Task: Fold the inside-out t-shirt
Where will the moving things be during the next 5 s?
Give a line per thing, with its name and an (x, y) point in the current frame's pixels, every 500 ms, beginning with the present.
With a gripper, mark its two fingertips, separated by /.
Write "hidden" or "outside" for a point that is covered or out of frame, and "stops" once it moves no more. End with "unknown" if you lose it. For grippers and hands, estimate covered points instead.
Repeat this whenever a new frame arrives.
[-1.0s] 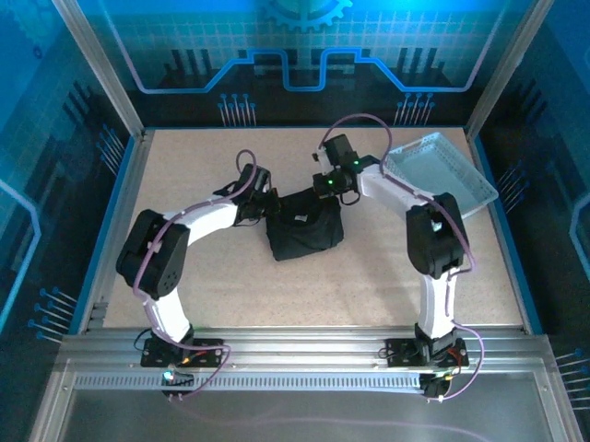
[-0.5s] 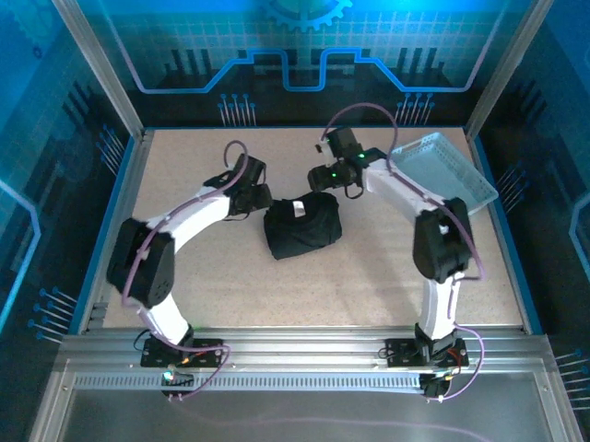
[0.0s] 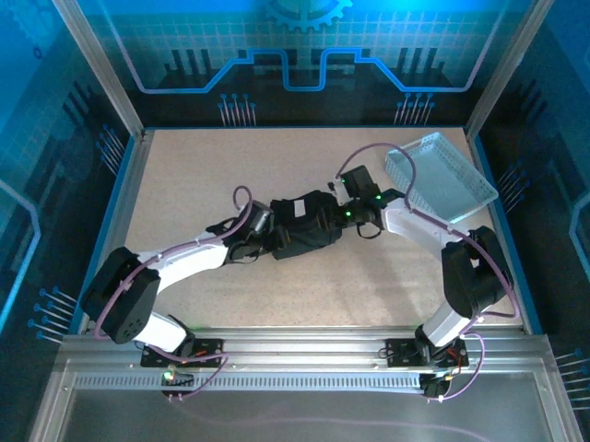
black t-shirt: (303, 224) (303, 224) (305, 222) (305, 223) (304, 222) (303, 220) (282, 212) (230, 191) (199, 179) (191, 176) (191, 176)
robot's left gripper: (265, 244)/(283, 239) (273, 247)/(285, 243) (266, 238)/(271, 236) (266, 216)/(282, 211) (278, 224)/(291, 217) (291, 215)/(314, 212) (298, 229)/(320, 226) (229, 199)/(249, 194) (193, 176)/(215, 172) (179, 190)/(210, 180) (193, 221)/(224, 220)
robot's right gripper: (323, 220)/(340, 216) (328, 226)/(336, 224) (333, 225)/(340, 223) (329, 204)/(345, 201) (317, 214)/(330, 215) (336, 199)/(359, 198) (362, 219)/(387, 221) (363, 219)/(388, 221) (373, 221)/(400, 224) (378, 214)/(412, 213) (383, 215)/(414, 210)

